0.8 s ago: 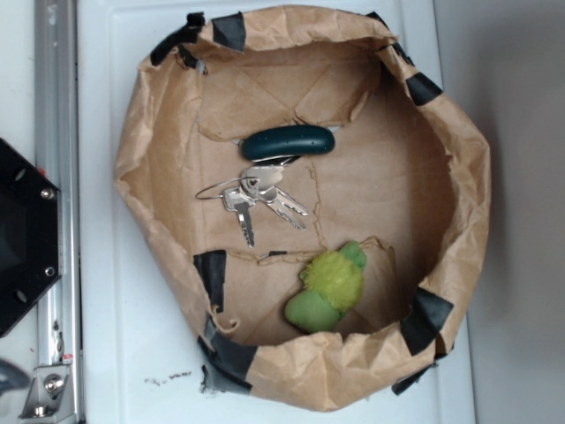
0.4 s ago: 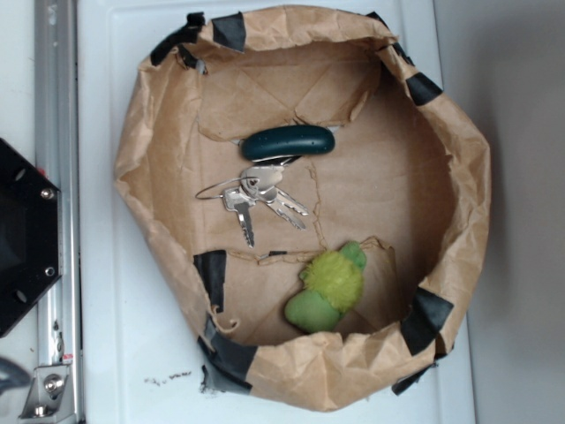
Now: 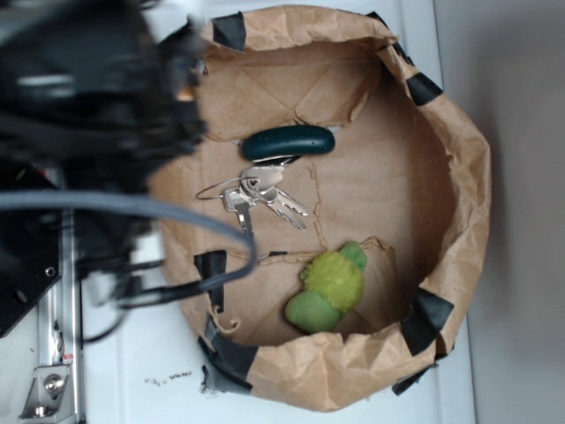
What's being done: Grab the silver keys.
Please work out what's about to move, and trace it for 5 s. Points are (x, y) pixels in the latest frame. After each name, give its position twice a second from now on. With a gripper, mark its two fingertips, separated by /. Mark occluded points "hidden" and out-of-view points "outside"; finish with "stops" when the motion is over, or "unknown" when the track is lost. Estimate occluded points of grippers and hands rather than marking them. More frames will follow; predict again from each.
robot's right gripper: (130, 124)/(144, 244) (214, 121)/(229, 226) (237, 163)/(248, 257) (238, 163)/(249, 257) (240, 121)/(251, 206) (218, 132)/(224, 215) (228, 158)/(240, 236) (230, 176)/(238, 233) (221, 191)/(225, 214) stops

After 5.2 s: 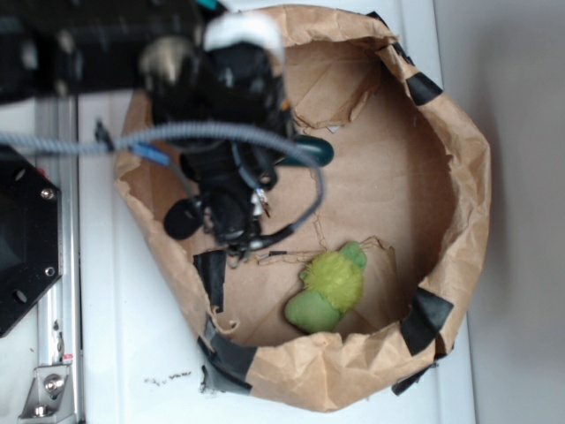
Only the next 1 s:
silver keys: (245, 195) (286, 185) (299, 181)
robot's right gripper: (241, 194)/(245, 217) (286, 189)/(292, 216) (290, 184)/(296, 211)

